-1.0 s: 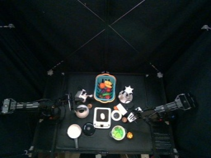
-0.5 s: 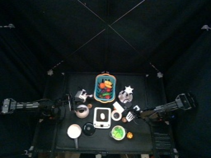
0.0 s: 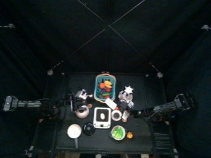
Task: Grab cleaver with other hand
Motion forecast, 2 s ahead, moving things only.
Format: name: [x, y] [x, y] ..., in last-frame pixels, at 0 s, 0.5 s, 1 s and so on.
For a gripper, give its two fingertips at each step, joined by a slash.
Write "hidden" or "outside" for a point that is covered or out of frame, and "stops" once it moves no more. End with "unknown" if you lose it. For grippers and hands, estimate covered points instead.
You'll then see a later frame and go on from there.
white toy cleaver: [113, 105] [107, 105] [103, 105] stops
robot's left gripper: [85, 100]/[86, 105] [91, 99]/[92, 104] [94, 100]/[95, 105] [95, 100]/[97, 104] [95, 102]/[96, 103]
robot's right gripper: [118, 110]/[119, 108] [113, 107]/[113, 104] [109, 106]/[110, 104] stops

